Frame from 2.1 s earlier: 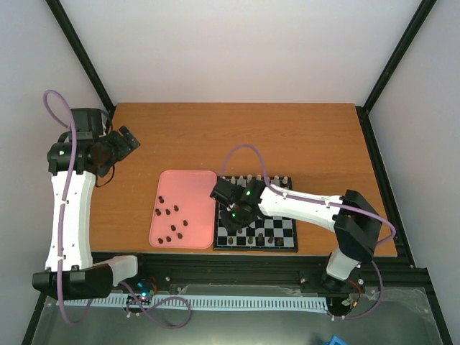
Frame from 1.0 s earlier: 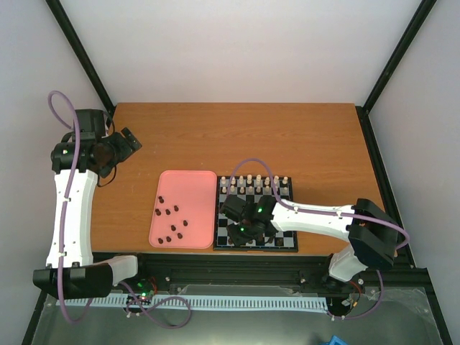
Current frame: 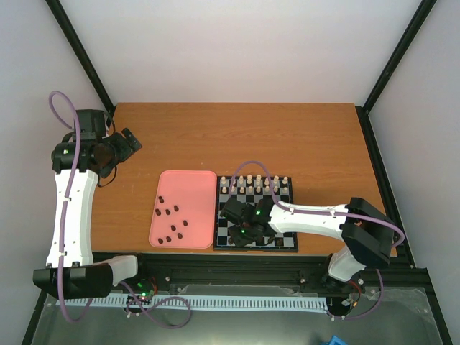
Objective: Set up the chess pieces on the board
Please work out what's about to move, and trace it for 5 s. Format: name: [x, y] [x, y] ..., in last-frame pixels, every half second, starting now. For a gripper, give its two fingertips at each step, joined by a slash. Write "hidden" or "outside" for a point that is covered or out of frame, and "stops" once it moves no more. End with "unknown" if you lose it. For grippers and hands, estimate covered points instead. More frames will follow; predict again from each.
robot's right gripper: [238, 239]/[241, 237] [237, 239]/[242, 237] [235, 234]/[240, 232] [223, 223]/[237, 217] [184, 214]/[198, 207] [179, 225]/[190, 218] [179, 224]/[187, 219] [182, 225]/[188, 221] [182, 224]/[186, 222] [184, 223]/[185, 222] [200, 216]/[202, 215]

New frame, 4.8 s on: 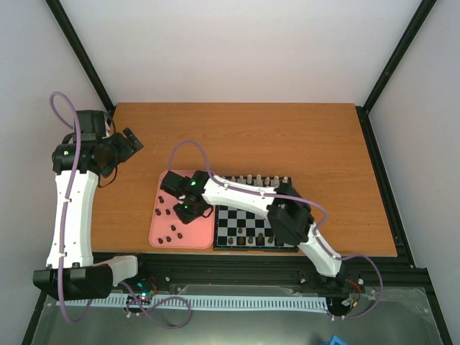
robot's right gripper: [188, 217]/[189, 217] [219, 227]/[220, 226] [220, 228]/[222, 227] [221, 230]/[223, 229] [221, 231]/[225, 229] [209, 223]/[222, 217] [179, 229]/[191, 221] [177, 238]/[188, 230] [177, 236]/[182, 233] [179, 235]/[180, 234] [205, 219]/[206, 218]

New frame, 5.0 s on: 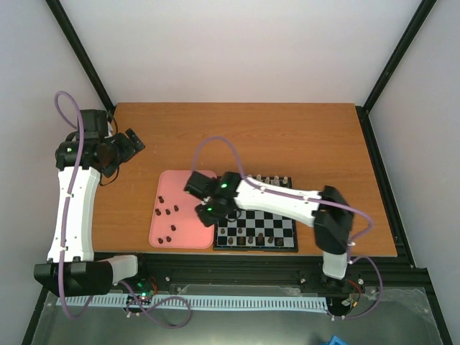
robot's right gripper: [208, 218]/[210, 217] [232, 224]/[234, 223] [229, 227]/[231, 227] [230, 229]/[231, 229] [229, 230]/[234, 228] [217, 217]/[227, 213] [178, 208]/[189, 203] [170, 210]/[180, 205] [172, 208]/[177, 205] [175, 208]/[177, 207] [216, 199]/[218, 199]

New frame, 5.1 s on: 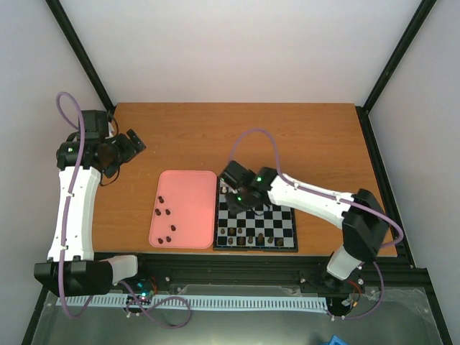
robot's right gripper: [234, 206]/[236, 205] [249, 222]/[251, 221] [247, 225]/[249, 225] [248, 228]/[250, 227] [248, 228]/[250, 228] [246, 225]/[254, 223] [218, 206]/[233, 202] [166, 216]/[180, 208] [163, 215]/[174, 209] [165, 212]/[170, 210] [167, 211]/[168, 210]

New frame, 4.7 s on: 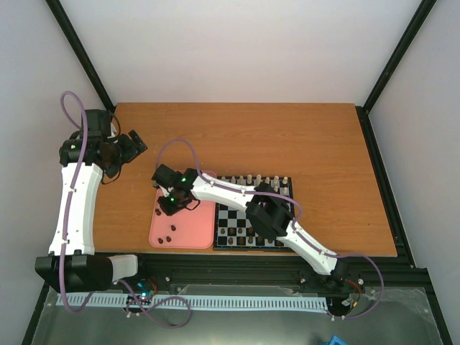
robot's right gripper: [165, 213]/[170, 210] [169, 210]/[170, 209] [221, 197]/[223, 197] [259, 222]/[260, 222] [258, 227]/[259, 227] [257, 228]/[258, 228] [257, 229]/[260, 229] [256, 228]/[266, 227] [250, 216]/[263, 214] [193, 209]/[207, 203] [166, 230]/[178, 223]

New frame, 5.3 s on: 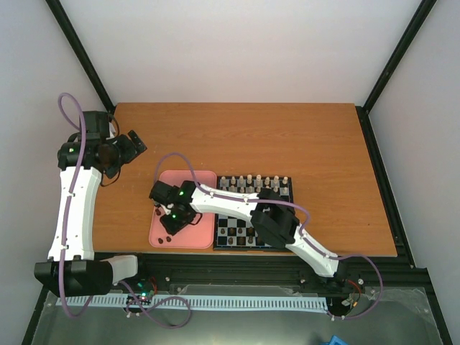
robot's right gripper: [168, 233]/[177, 227] [170, 232]/[175, 228] [172, 228]/[173, 227] [212, 196]/[213, 196] [268, 223]/[270, 223] [269, 229]/[271, 228] [269, 230]/[270, 230] [267, 231]/[272, 230] [263, 217]/[274, 217] [202, 200]/[217, 196] [159, 239]/[170, 230]

